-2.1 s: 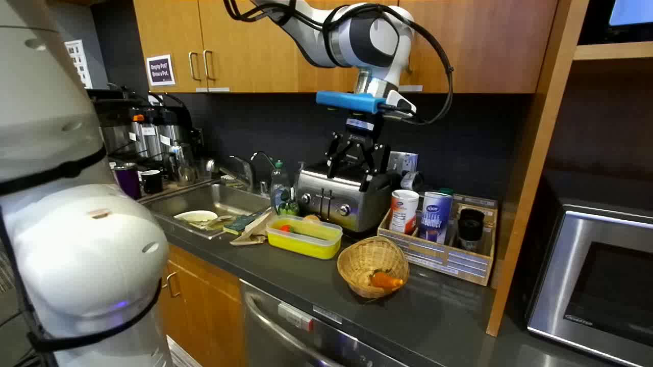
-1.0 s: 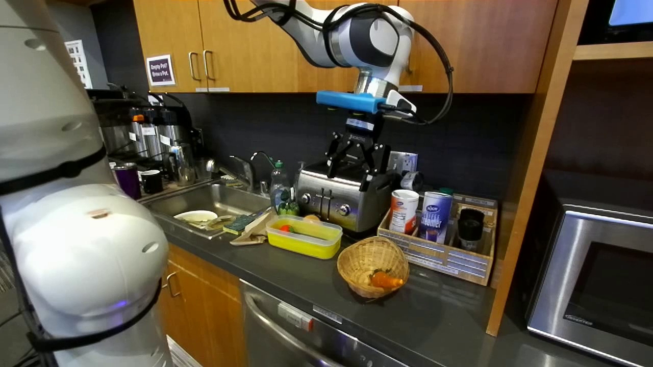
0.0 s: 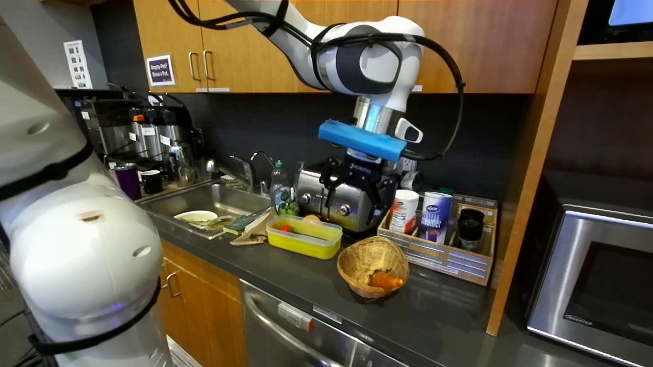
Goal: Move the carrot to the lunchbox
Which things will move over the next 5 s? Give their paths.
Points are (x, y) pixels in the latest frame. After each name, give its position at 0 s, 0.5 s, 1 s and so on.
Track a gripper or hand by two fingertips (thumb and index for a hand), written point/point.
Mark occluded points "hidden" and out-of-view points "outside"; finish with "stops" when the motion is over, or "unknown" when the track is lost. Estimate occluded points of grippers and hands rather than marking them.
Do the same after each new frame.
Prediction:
wooden cabinet door with sign: (171, 45) (171, 45) (171, 45) (171, 45) (171, 45) (171, 45) (171, 45) (171, 45) (149, 45) (95, 45) (88, 45)
human hand: outside outside outside outside outside outside outside outside (122, 46)/(139, 54) (45, 51)/(47, 59) (58, 69)/(62, 77)
gripper: (369, 224)/(331, 208) (371, 233)/(331, 221) (365, 229)/(327, 221) (366, 228)/(327, 222) (366, 228)/(327, 222) (366, 228)/(327, 222) (366, 228)/(327, 222) (366, 228)/(327, 222) (366, 228)/(327, 222) (366, 228)/(327, 222) (357, 234)/(319, 227)

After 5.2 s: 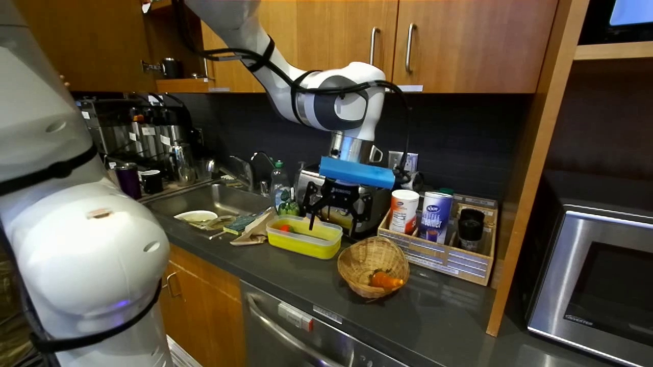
plain wooden cabinet door: (250, 46) (249, 46) (236, 46) (224, 46) stops
human hand: (63, 76)/(68, 84) (155, 52)/(160, 45) (173, 41)/(187, 44) (158, 47)/(166, 34) (143, 41)/(147, 24) (135, 29)/(139, 18) outside outside outside outside outside
gripper: (350, 236)/(313, 230) (359, 255)/(321, 252) (373, 266)/(334, 265) (385, 272)/(351, 271) (386, 279)/(357, 277) (380, 282)/(353, 279) (384, 272)/(358, 270) (395, 268)/(369, 267) (403, 278)/(376, 279) (406, 288)/(379, 288) (401, 298)/(385, 298)

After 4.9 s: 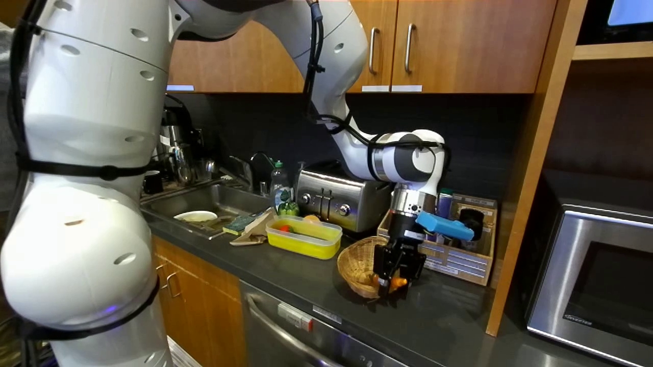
orange toy carrot: (387, 280) (384, 279) (386, 274) (385, 260) (375, 235) (354, 223) (331, 219) (320, 218) stops
wooden cabinet door with sign: hidden hidden hidden hidden hidden (85, 45) (85, 45) (85, 45) (85, 45) (85, 45) (110, 45)
plain wooden cabinet door: (219, 46) (219, 46) (219, 46) (219, 46) (217, 46) (217, 46) (218, 46) (223, 46) (234, 46) (249, 46) (250, 46)
yellow sponge: hidden hidden hidden hidden hidden hidden (191, 140) (166, 100) hidden hidden hidden
dark blue bottle: hidden hidden hidden hidden hidden hidden hidden hidden (140, 79) (156, 97) hidden
human hand: outside outside outside outside (205, 192)/(213, 195) (213, 198)/(225, 196) (186, 142)/(202, 139) (164, 83)/(181, 80) (174, 53)/(189, 49) (190, 74)/(209, 67) outside
gripper: (402, 297)/(384, 297) (398, 298)/(391, 298) (401, 294)/(394, 294) (400, 277)/(392, 277) (390, 247)/(382, 247) (365, 235)/(358, 236) (345, 227)/(340, 228) (335, 227)/(331, 228) (333, 225)/(330, 226) stops

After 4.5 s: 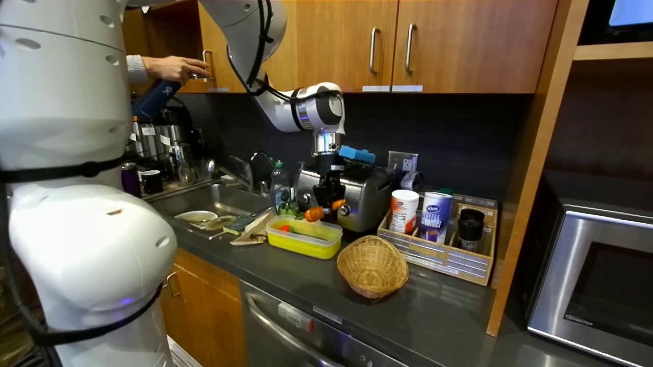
orange toy carrot: (320, 212) (317, 214) (307, 210) (304, 215) (301, 219) (304, 222) (310, 224) (312, 224) stops
wooden cabinet door with sign: (85, 45) (113, 45) (161, 45) (166, 45) (170, 45) stops
gripper: (334, 221)/(330, 222) (330, 223)/(327, 224) (320, 220)/(317, 222) (309, 225)/(306, 228) (311, 230)/(309, 233) (317, 232)/(314, 234) (323, 235)/(321, 237) (326, 235)/(325, 238) stops

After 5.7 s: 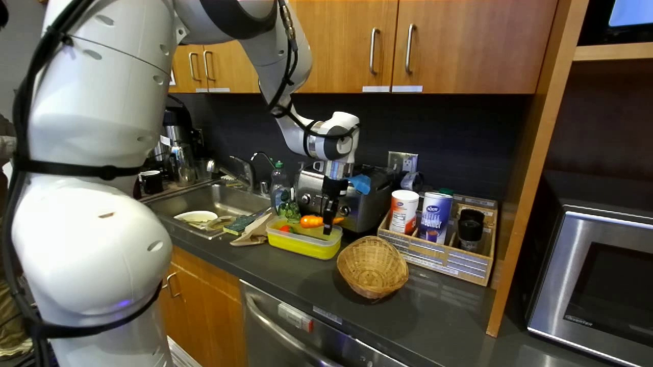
orange toy carrot: (316, 221) (316, 221) (316, 221) (316, 221) (316, 221) (316, 221) (316, 221) (315, 224) (312, 232) (310, 239) (310, 240)

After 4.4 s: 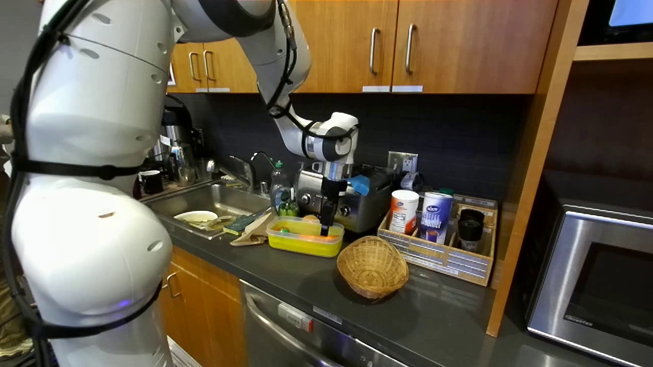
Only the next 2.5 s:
gripper: (330, 226)/(325, 235) (326, 229)/(320, 239) (321, 230)/(314, 240) (320, 218)/(312, 228) (315, 220)/(303, 229) (315, 225)/(299, 233)

